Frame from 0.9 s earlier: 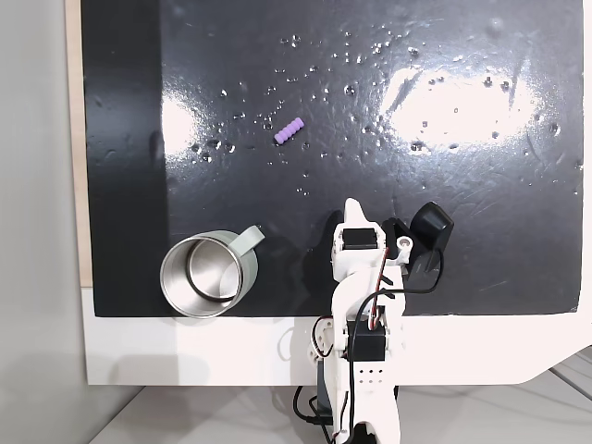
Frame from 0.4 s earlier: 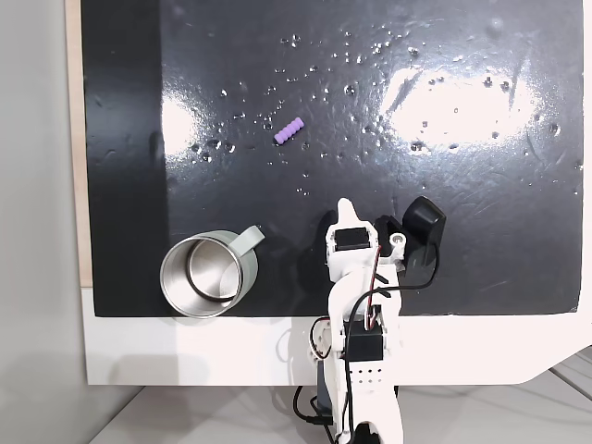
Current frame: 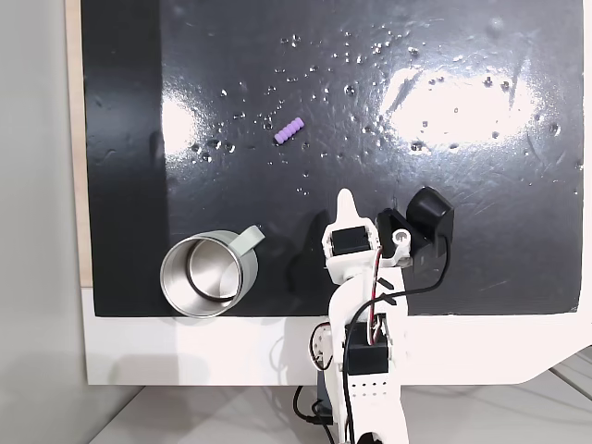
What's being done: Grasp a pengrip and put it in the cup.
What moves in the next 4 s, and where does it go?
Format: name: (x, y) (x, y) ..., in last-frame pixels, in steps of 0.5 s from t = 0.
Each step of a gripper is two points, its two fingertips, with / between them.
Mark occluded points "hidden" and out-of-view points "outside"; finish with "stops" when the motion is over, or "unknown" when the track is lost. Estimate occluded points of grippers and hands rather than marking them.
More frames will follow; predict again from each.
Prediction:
gripper: (352, 191)/(352, 191) (340, 151)/(335, 134) (332, 135)/(322, 106) (311, 120)/(300, 91) (303, 134)/(291, 108) (292, 136)/(279, 114) (290, 140)/(289, 139) (285, 155)/(284, 154) (220, 207)/(219, 206)

